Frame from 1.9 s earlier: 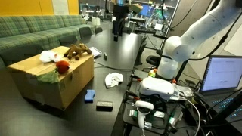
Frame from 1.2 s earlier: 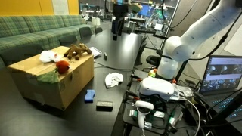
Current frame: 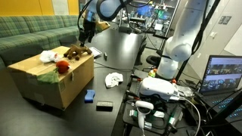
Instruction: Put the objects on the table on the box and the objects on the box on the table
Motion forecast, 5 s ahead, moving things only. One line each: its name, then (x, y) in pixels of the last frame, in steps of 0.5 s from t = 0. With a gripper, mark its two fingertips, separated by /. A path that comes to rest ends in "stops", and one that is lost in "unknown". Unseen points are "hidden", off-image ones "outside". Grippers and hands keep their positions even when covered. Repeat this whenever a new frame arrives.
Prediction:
brown plush animal: (78, 51) (78, 51) (78, 51) (77, 51) (77, 51) (78, 51) (80, 52) (81, 51) (90, 52) (103, 52) (107, 62)
red plush radish with green leaves: (55, 71) (55, 71) (55, 71) (55, 71) (56, 71) (60, 70) (62, 70) stops
gripper: (89, 42)/(82, 46) (84, 45)/(78, 50) (82, 44)/(77, 50) (79, 48)/(74, 55) (79, 52)/(75, 59) (80, 53)/(76, 58) (82, 56)/(81, 58) (84, 56)/(83, 57) (91, 48)/(90, 49) (103, 46)/(102, 47) (108, 57)/(106, 58)

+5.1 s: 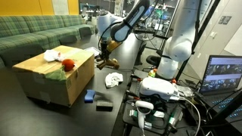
brown plush animal: (108, 63) (106, 74) (105, 85) (104, 87) stops
gripper: (107, 58)/(106, 60) (105, 64)/(103, 65) (108, 61)/(101, 65) (117, 58)/(111, 63) (121, 64)/(117, 68) (121, 69)/(119, 74) (118, 72)/(117, 77) (116, 74)/(115, 79) (115, 77)/(114, 81) (113, 79)/(113, 84) (111, 82)/(111, 86)

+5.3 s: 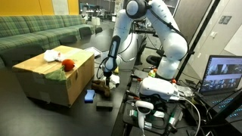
brown plush animal: (101, 88) (97, 89) stops
crumpled white cloth: (111, 81) (108, 83) (107, 84) (107, 84) (107, 84) (107, 84) (107, 84) (106, 84) (106, 84) (105, 80) (103, 71)
gripper: (109, 83)/(109, 88) (105, 85)/(105, 90) (104, 85)/(103, 90) (103, 84)/(103, 89) (105, 77)/(104, 82) (108, 77)/(108, 82) (108, 79)/(108, 84) (107, 80)/(106, 85) (106, 81)/(106, 84) (107, 78)/(106, 79) (105, 64)/(104, 66)

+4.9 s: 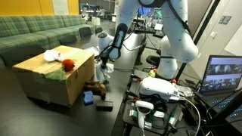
crumpled white cloth: (104, 72) (97, 60) (90, 48) (85, 51) (81, 55) (81, 55) (83, 54) stops
gripper: (106, 66)/(105, 68) (100, 52)/(99, 53) (92, 41)/(91, 42) (87, 45)/(85, 45) (85, 53)/(83, 54) (83, 51)/(76, 52) (78, 42)/(66, 43) (70, 46)/(56, 49) (63, 54)/(51, 59) (57, 54)/(46, 60) (55, 50)/(45, 56)

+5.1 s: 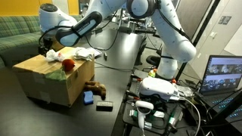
white plastic bag with red mark: (54, 56) (54, 57) (53, 57) (50, 58) (40, 54) (52, 60) (74, 72) (95, 87) (98, 98) (91, 105) (83, 112)
gripper: (56, 50)/(45, 56) (58, 53)/(48, 59) (54, 55)/(50, 58) (49, 57)/(48, 57) (38, 52)/(37, 52) (42, 57)/(41, 58) (72, 74)/(72, 75) (94, 88)/(94, 88) (97, 102)/(97, 103) (91, 117)/(90, 119) (80, 118)/(79, 119)

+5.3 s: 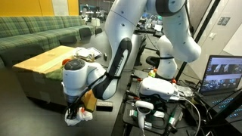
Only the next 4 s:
white plastic bag with red mark: (78, 116) (77, 125) (77, 128) stops
gripper: (76, 115)/(75, 118) (76, 107)/(71, 117) (79, 97)/(72, 109) (86, 91)/(78, 100) (91, 91)/(83, 100) (94, 92)/(85, 99) (96, 94)/(87, 101) (95, 96)/(86, 102) (93, 97)/(83, 102)

